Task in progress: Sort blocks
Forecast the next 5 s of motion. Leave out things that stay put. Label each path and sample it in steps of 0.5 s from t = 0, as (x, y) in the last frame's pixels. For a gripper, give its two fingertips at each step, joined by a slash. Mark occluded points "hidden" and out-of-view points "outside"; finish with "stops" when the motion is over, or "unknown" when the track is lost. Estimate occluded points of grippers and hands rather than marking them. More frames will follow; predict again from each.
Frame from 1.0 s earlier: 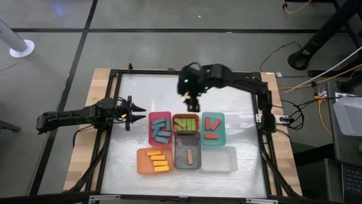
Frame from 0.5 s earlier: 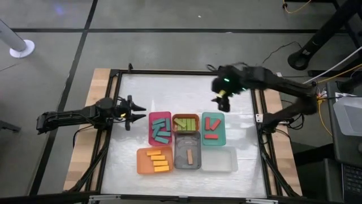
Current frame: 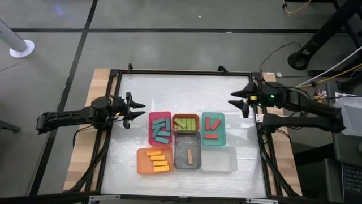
robot's right gripper: (227, 101)/(230, 94) (242, 97)/(244, 90) (244, 96)/(247, 90) (238, 103)/(240, 97) (228, 115)/(228, 108) (227, 114)/(228, 107) stops

